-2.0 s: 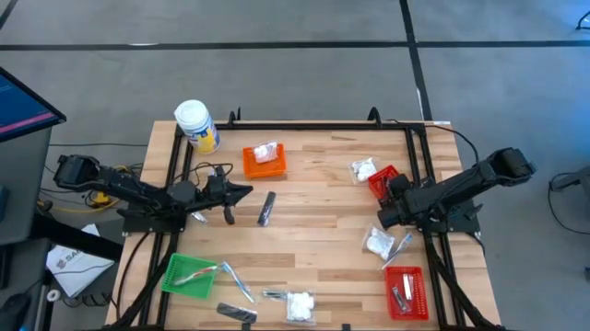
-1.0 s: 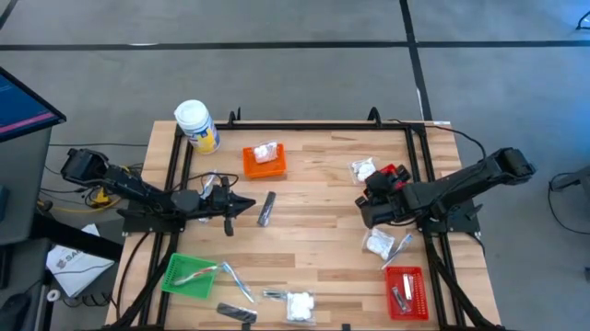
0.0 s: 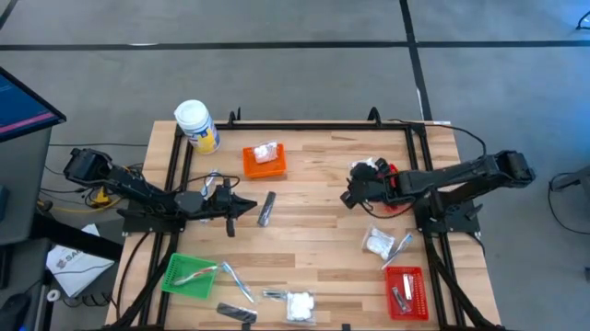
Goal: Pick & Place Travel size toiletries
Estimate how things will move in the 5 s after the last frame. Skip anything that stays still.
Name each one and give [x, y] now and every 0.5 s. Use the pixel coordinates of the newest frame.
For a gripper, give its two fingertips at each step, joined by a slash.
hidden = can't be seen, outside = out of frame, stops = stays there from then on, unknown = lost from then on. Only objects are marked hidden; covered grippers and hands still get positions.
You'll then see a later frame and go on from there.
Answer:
clear bag of cotton balls: [379, 242] [379, 242] [379, 242] [378, 242] [377, 241] [367, 235] [344, 219] [331, 208] [324, 211] [319, 226] [317, 235]
robot's right gripper: [347, 178]/[353, 172] [356, 218]/[359, 213] [376, 239]/[376, 238] [354, 238]/[354, 238] [356, 226]/[356, 226] [388, 247]/[388, 247] [373, 244]/[373, 244] [331, 222]/[331, 222] [343, 194]/[343, 194] [316, 209]/[316, 209] [308, 219]/[308, 219]

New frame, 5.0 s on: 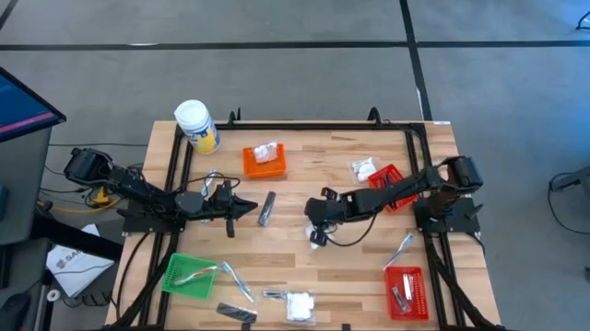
clear bag of cotton balls: [317, 235] [316, 234] [316, 234] [306, 227] stops
robot's left gripper: [258, 205]/[258, 205] [258, 207]/[258, 207] [258, 208]/[258, 208] [259, 208]/[259, 208] [284, 221]/[285, 227] [286, 224]/[289, 231] [287, 224]/[290, 231] stops
robot's right gripper: [308, 219]/[308, 219] [327, 235]/[327, 235] [334, 239]/[334, 239] [324, 235]/[324, 235] [323, 236]/[323, 236] [329, 223]/[329, 223] [312, 217]/[312, 217] [313, 220]/[313, 220] [310, 226]/[310, 226] [320, 229]/[320, 229] [310, 223]/[310, 223]

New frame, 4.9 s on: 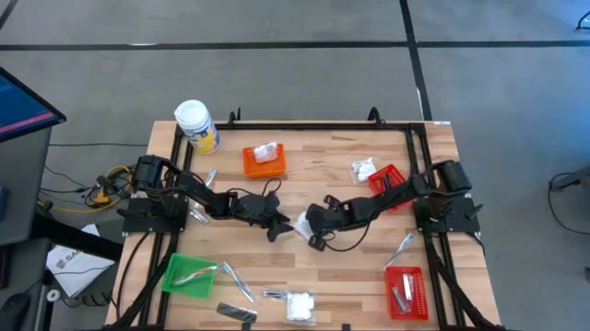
clear bag of cotton balls: [305, 227] [304, 227] [306, 231] [301, 230] [284, 230] [279, 254] [278, 259] [279, 258] stops
black comb in clear wrapper: [267, 209] [277, 210] stops
robot's left gripper: [290, 221]/[293, 229] [299, 227]/[303, 235] [297, 236]/[297, 236] [294, 234]/[294, 234] [278, 235]/[278, 235] [268, 257]/[268, 257] [266, 262]/[266, 262] [266, 262]/[266, 262] [268, 260]/[268, 260] [273, 255]/[273, 255] [272, 257]/[272, 257]
robot's right gripper: [311, 224]/[311, 224] [307, 224]/[307, 224] [313, 225]/[313, 225] [314, 223]/[314, 222] [309, 232]/[310, 222] [298, 234]/[296, 227] [293, 244]/[288, 242] [292, 245]/[284, 240] [292, 250]/[281, 245] stops

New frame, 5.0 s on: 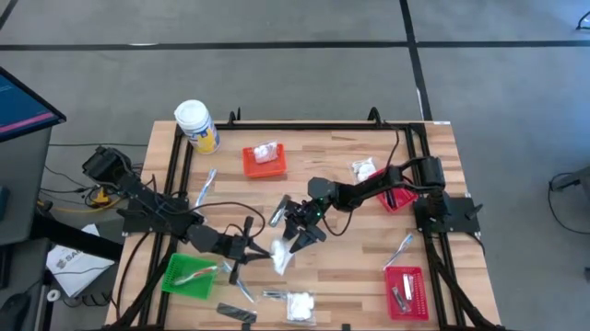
clear bag of cotton balls: [282, 256] [283, 253] [284, 249] [287, 250] [288, 249] [287, 233] [282, 241] [283, 242] [284, 242] [281, 235] [277, 227]
robot's left gripper: [272, 257]/[272, 257] [273, 252]/[273, 252] [272, 248]/[272, 248] [271, 239]/[271, 243] [270, 227]/[270, 242] [272, 218]/[274, 234] [274, 221]/[274, 238] [280, 223]/[279, 239] [284, 227]/[283, 242] [283, 234]/[283, 237] [279, 239]/[279, 239]
robot's right gripper: [290, 251]/[281, 244] [289, 251]/[281, 244] [286, 247]/[284, 245] [290, 247]/[289, 246] [292, 247]/[291, 246] [292, 232]/[292, 230] [289, 241]/[289, 239] [288, 243]/[288, 240] [289, 243]/[288, 240] [289, 243]/[288, 240] [295, 259]/[292, 247]

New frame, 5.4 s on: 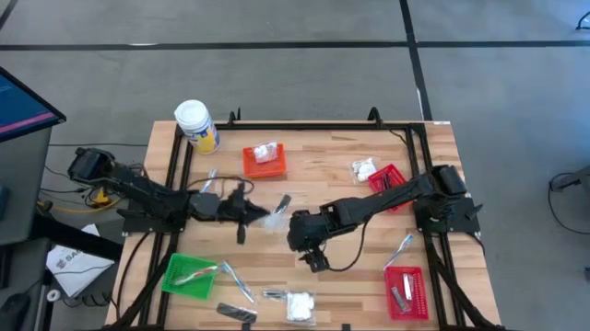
clear bag of cotton balls: [275, 222] [266, 178] [263, 155] [267, 156] stops
robot's left gripper: [270, 211]/[270, 211] [255, 170]/[255, 170] [250, 154]/[250, 154] [264, 154]/[264, 154] [259, 148]/[259, 148] [259, 149]/[260, 149] [259, 146]/[262, 150] [247, 148]/[251, 152] [252, 158]/[252, 158] [245, 161]/[245, 161] [252, 158]/[252, 158]
robot's right gripper: [299, 260]/[294, 243] [292, 245]/[286, 225] [330, 221]/[319, 199] [332, 223]/[318, 203] [330, 226]/[317, 206] [330, 226]/[317, 206] [330, 226]/[316, 206] [327, 222]/[314, 203] [324, 217]/[312, 198] stops

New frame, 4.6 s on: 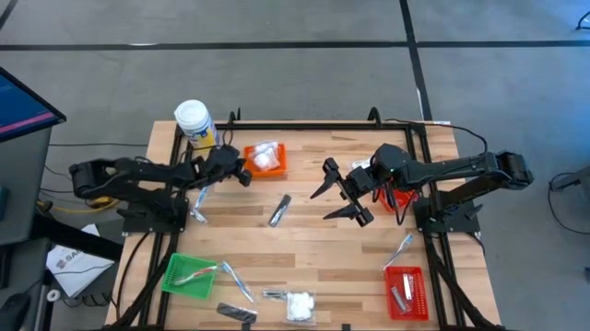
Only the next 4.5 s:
robot's left gripper: [246, 160]/[246, 160] [253, 158]/[253, 158] [257, 157]/[257, 157] [262, 160]/[262, 160] [267, 170]/[267, 170] [260, 193]/[260, 193] [232, 183]/[232, 183] [206, 185]/[208, 186] [200, 183]/[212, 188] [207, 189]/[217, 194]
robot's right gripper: [324, 217]/[312, 198] [323, 216]/[311, 197] [322, 215]/[311, 197] [318, 205]/[309, 188] [325, 206]/[314, 190] [353, 231]/[339, 213] [349, 223]/[336, 204] stops

